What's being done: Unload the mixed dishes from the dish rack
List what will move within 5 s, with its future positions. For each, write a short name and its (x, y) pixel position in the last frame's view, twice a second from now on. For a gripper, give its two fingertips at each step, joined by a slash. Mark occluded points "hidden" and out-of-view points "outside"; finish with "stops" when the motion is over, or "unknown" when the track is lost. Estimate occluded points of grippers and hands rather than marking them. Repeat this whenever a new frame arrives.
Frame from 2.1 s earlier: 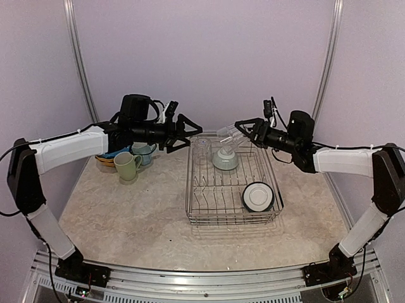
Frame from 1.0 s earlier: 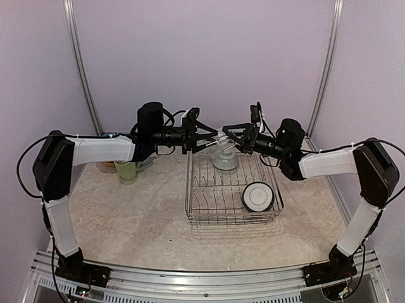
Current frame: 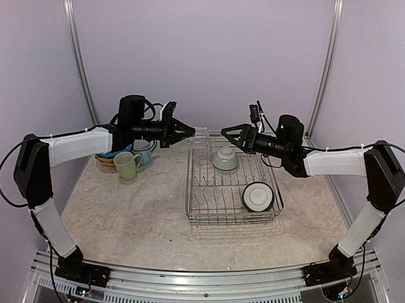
clear drinking glass: (197, 138) (165, 149) (134, 161) (103, 172) (103, 174) stops
clear drinking glass: (202, 151) (202, 151) (202, 151) (202, 151) (202, 151) (202, 151) (202, 151) (202, 151) (202, 151) (204, 147) (211, 142)
robot's left gripper: (194, 133)/(194, 132) (152, 138)/(153, 137) (103, 160)/(104, 159) (107, 166)/(108, 165) (106, 169)/(110, 166) (98, 160)/(111, 151) (98, 141)/(112, 127) (120, 151)/(138, 137) (125, 153)/(144, 141) (126, 153)/(146, 141) (131, 154)/(151, 142)
robot's right gripper: (222, 131)/(229, 138) (225, 133)/(234, 139) (225, 136)/(235, 141) (227, 134)/(237, 140) (227, 136)/(239, 141) (226, 139)/(240, 142) (218, 141)/(237, 139) (200, 146)/(218, 139) (195, 149)/(209, 144) (199, 149)/(213, 144) (209, 138)/(223, 134)

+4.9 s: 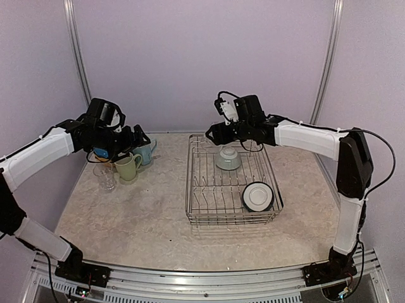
clear drinking glass: (209, 139) (214, 148) (208, 139) (206, 143) (205, 143) (196, 144) (155, 133) (102, 148) (94, 158) (96, 163) (98, 166)
robot's left gripper: (130, 153)/(150, 141) (150, 151)/(166, 137) (184, 142)/(188, 126) (205, 145)/(203, 133) (204, 136)/(204, 135) (198, 139)/(198, 138) (159, 127)/(160, 126) (102, 149)/(104, 148) (104, 159)/(106, 158) (106, 163)/(108, 162) (106, 165)/(109, 164)
robot's right gripper: (207, 135)/(221, 130) (212, 148)/(225, 146) (208, 134)/(217, 136) (206, 133)/(212, 137) (206, 135)/(211, 139) (207, 137)/(216, 141) (214, 135)/(225, 139) (217, 138)/(229, 142) (218, 137)/(231, 141) stops

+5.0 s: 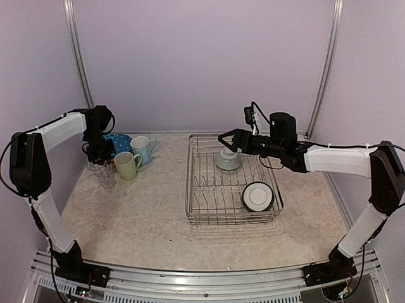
robot's left gripper: (106, 165)/(109, 164) (103, 164)/(111, 160) (100, 144)/(115, 135) (113, 133)/(130, 122) (140, 137)/(160, 130) (145, 140)/(165, 134) (146, 140)/(166, 135) (146, 142)/(167, 136) (151, 144)/(172, 139) (178, 152)/(190, 137) (203, 155)/(207, 136)
robot's right gripper: (220, 138)/(233, 141) (220, 139)/(233, 142) (228, 149)/(247, 146) (230, 151)/(251, 145) (222, 153)/(241, 147) (224, 152)/(236, 149) (224, 151)/(233, 148) (225, 153)/(234, 150) (232, 148)/(240, 149) (229, 145)/(235, 149) (229, 141)/(233, 145)

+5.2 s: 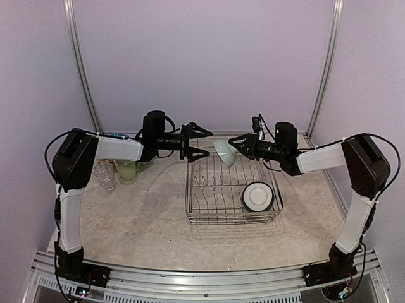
pale green bowl: (225, 152) (223, 154) (222, 154) (223, 154) (223, 156) (207, 148) (174, 154) (133, 177) (131, 187) (133, 187) (135, 187)
robot's left gripper: (209, 154)/(212, 135) (222, 151)/(222, 138) (223, 146)/(223, 141) (223, 144)/(223, 142) (223, 146)/(223, 144) (212, 148)/(212, 146) (178, 138)/(179, 137) (148, 177)/(150, 176) (143, 191)/(145, 191) (139, 193)/(150, 194) (137, 184)/(159, 184)
robot's right gripper: (230, 142)/(233, 146) (226, 145)/(230, 149) (227, 142)/(231, 146) (227, 142)/(231, 146) (228, 138)/(234, 143) (230, 135)/(240, 140) (231, 139)/(242, 143) (231, 140)/(242, 144) (232, 147)/(246, 150) (239, 162)/(256, 159) (244, 181)/(262, 175)

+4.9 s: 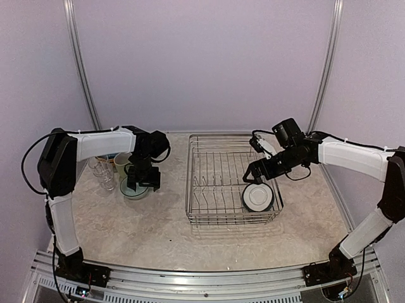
dark teal and white bowl: (258, 197) (258, 197) (258, 200) (256, 206) (252, 209) (250, 209) (250, 212) (245, 200) (239, 174) (235, 172) (231, 173)
robot's left gripper: (136, 190)/(154, 191) (159, 171)/(183, 165) (191, 180)/(207, 171) (197, 181)/(210, 173) (201, 180)/(210, 174) (201, 178)/(209, 173) (202, 175)/(210, 171) (200, 174)/(211, 168) (193, 163)/(207, 153) (203, 148)/(214, 138) (211, 161)/(220, 155)
robot's right gripper: (244, 180)/(261, 173) (241, 187)/(258, 181) (242, 189)/(257, 184) (247, 196)/(259, 191) (247, 202)/(255, 201) (245, 205)/(249, 205) (242, 204)/(243, 205) (237, 190)/(238, 191) (233, 165)/(234, 165) (230, 178)/(230, 177) (224, 183)/(225, 182)

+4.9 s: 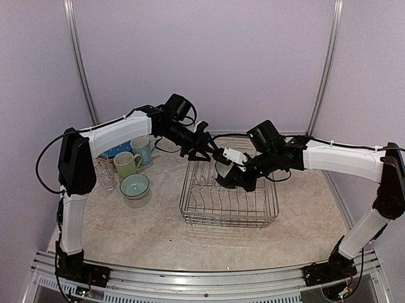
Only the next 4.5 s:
dark teal and white bowl: (231, 173) (228, 175) (227, 176) (225, 175) (217, 166) (181, 148) (146, 169) (135, 178) stops
robot's left gripper: (211, 160)/(220, 154) (214, 168)/(223, 164) (214, 171)/(218, 171) (212, 171)/(216, 171) (205, 167)/(206, 167) (168, 151)/(168, 150) (130, 172)/(131, 172) (121, 181)/(122, 181) (116, 178)/(124, 176) (99, 154)/(121, 145)
robot's right gripper: (224, 183)/(225, 182) (223, 187)/(223, 185) (221, 188)/(222, 187) (218, 189)/(221, 178) (227, 169)/(241, 145) (265, 143)/(289, 135) (276, 144)/(300, 142) (280, 142)/(304, 141) (284, 139)/(308, 139) (302, 127)/(328, 128)

